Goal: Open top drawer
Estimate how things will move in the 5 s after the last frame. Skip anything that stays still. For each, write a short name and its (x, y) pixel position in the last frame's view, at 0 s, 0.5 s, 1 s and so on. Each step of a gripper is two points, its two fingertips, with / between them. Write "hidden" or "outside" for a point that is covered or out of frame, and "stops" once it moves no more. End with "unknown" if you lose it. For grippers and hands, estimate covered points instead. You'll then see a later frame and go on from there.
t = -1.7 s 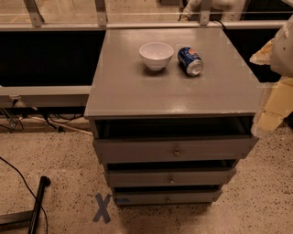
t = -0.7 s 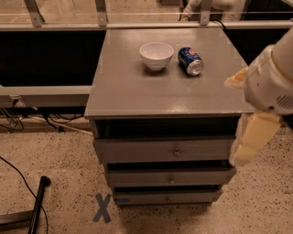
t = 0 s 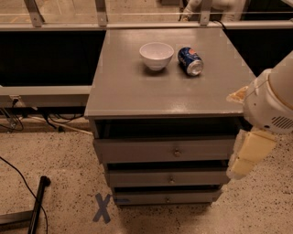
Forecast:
robot gripper with yellow fingers: (227, 98)/(231, 177) (226, 109)/(227, 184) (225, 120)/(223, 192) (222, 128)/(219, 197) (212, 133)/(217, 201) (213, 132)/(217, 195) (213, 128)/(217, 186) (212, 125)/(215, 176) (210, 126)/(212, 166) (209, 131)/(210, 163) (210, 135)/(211, 166)

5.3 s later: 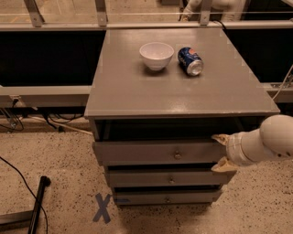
gray top drawer with metal knob: (175, 143) (175, 143) (175, 143) (175, 143) (175, 143) (175, 144) (175, 145) (177, 150) stops
robot gripper with yellow fingers: (212, 137)/(212, 169) (215, 145)/(215, 172) (217, 141)/(219, 179) (210, 129)/(214, 178) (203, 127)/(209, 175) (201, 135)/(204, 166) (201, 138)/(201, 159) (202, 150)/(204, 162) (206, 156)/(207, 161) (204, 140)/(211, 176) (206, 133)/(219, 186)

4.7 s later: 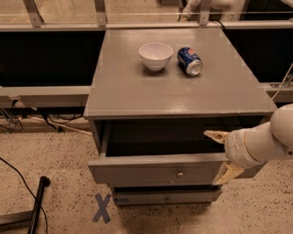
gray top drawer with metal knob: (177, 152) (177, 152) (177, 152) (177, 153) (178, 154) (179, 159) (179, 159) (179, 159) (179, 159) (179, 159) (180, 162)
robot gripper with yellow fingers: (205, 133)/(214, 184) (207, 133)/(221, 187) (209, 142)/(221, 185) (212, 153)/(219, 180) (213, 158)/(219, 177) (220, 167)/(222, 174) (220, 161)/(222, 167) (219, 154)/(221, 159) (216, 147)/(218, 151) (217, 157)/(218, 161) (218, 165)/(220, 169)

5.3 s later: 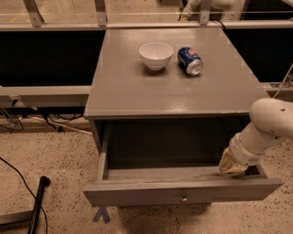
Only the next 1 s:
gray top drawer with metal knob: (180, 165) (181, 168) (182, 171)
robot gripper with yellow fingers: (220, 169)/(222, 173) (221, 176)/(224, 180) (223, 182)/(225, 187)

